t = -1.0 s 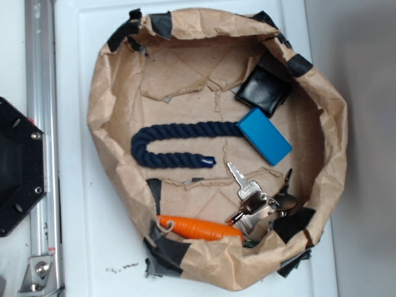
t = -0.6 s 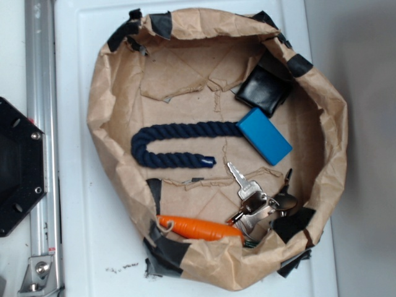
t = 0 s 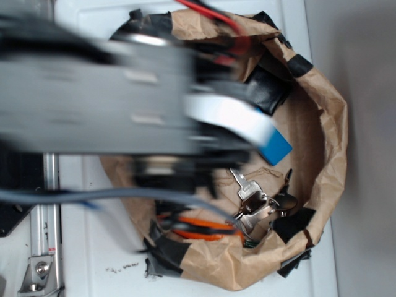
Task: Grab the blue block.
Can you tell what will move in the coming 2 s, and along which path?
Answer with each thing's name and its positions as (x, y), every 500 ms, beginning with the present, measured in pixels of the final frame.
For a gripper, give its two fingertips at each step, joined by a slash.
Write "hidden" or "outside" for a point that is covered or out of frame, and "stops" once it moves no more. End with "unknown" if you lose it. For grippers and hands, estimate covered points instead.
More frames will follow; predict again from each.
blue block: (264, 136) hidden hidden hidden (198, 119)
robot's right gripper: (198, 118)/(182, 194) (282, 118)/(253, 175) (282, 123)/(251, 169) (267, 140)/(247, 173) (244, 122)/(227, 165)

